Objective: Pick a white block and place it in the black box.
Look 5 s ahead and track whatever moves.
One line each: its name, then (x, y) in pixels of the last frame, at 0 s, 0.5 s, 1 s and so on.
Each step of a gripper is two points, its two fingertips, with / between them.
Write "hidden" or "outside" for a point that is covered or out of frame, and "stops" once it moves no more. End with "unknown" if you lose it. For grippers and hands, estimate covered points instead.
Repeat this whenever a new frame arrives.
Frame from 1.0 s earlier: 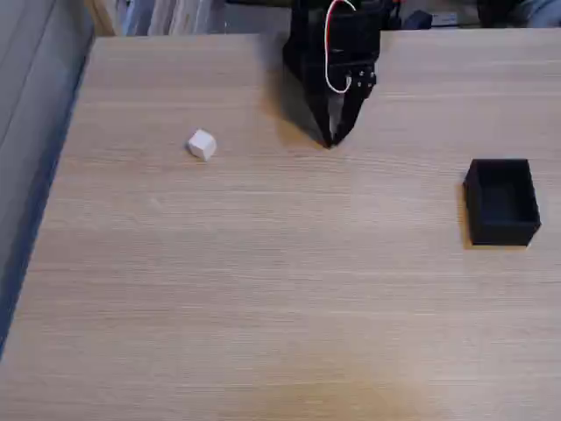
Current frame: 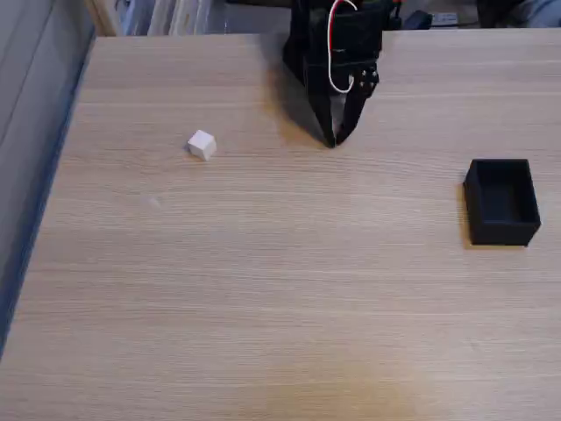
gripper: (336, 143)/(336, 143) (333, 143)/(333, 143) (330, 144)/(330, 144) (308, 136)/(315, 136) (253, 115)/(285, 125) (211, 110)/(257, 128) (185, 122)/(229, 140) (175, 134)/(218, 153) (170, 135)/(211, 154) (175, 139)/(216, 157) (177, 140)/(200, 149)

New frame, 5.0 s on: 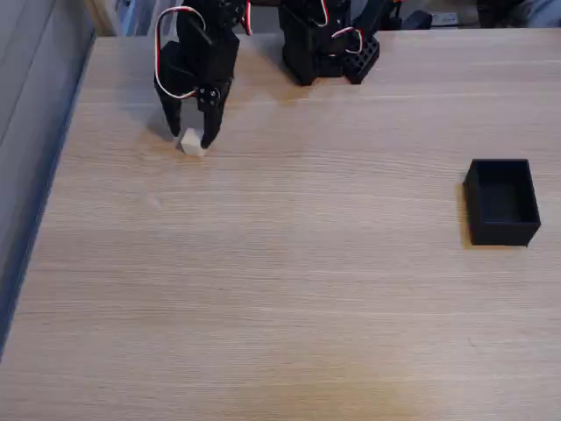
white block: (194, 142) (193, 144) (211, 153) (311, 171) (411, 156) (485, 135) (511, 151) (515, 161) (500, 182) (492, 194) (493, 194)
gripper: (177, 140)/(200, 149) (185, 141)/(198, 145) (187, 151)/(201, 155) (280, 185)/(296, 185) (400, 156)/(414, 151) (479, 133)/(490, 125) (506, 152)/(516, 144) (509, 166)/(522, 156) (509, 166)/(525, 155) (498, 160)/(509, 153) (387, 155)/(387, 155)

